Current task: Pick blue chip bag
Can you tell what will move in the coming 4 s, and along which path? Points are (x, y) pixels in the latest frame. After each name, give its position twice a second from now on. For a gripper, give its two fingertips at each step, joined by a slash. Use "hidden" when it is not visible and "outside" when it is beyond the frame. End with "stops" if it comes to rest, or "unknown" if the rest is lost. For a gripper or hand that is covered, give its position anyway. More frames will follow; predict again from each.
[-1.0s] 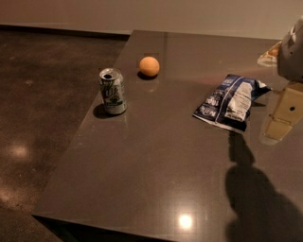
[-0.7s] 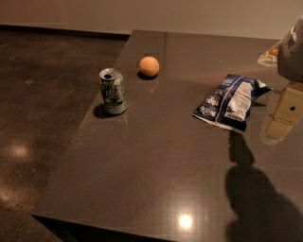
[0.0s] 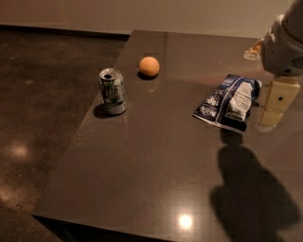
blue chip bag: (232, 103) (232, 103) (232, 103) (232, 103) (232, 103) (232, 104) (230, 105) (224, 100) (216, 92)
robot gripper: (245, 57)/(263, 130) (238, 53)/(268, 115) (237, 49)/(273, 101) (235, 56)/(270, 103) (231, 69)/(262, 109) (229, 81)/(253, 111) (230, 90)/(242, 108) (227, 85)/(236, 100) (223, 76)/(230, 92)

